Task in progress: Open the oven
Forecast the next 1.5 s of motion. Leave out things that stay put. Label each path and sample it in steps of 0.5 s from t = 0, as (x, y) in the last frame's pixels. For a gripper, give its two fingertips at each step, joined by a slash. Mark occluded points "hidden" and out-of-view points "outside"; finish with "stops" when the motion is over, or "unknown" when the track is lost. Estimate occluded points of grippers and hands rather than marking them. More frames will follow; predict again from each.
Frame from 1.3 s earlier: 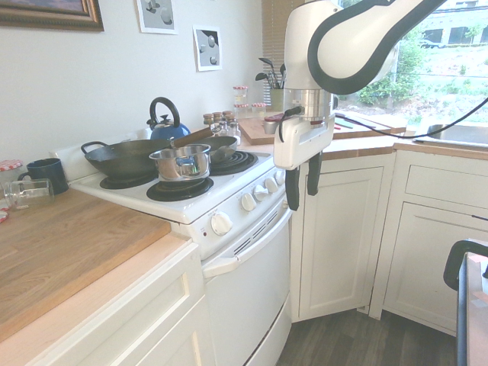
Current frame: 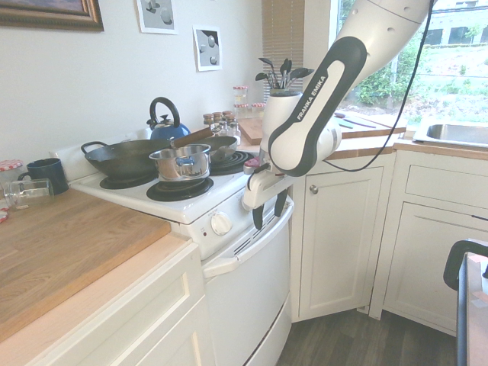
white oven door with handle: (249, 284) (249, 284) (257, 288) (279, 298)
robot gripper with black fingers: (258, 230)/(278, 217) (256, 241)/(273, 228) (273, 254)/(287, 240) (321, 269)/(331, 253)

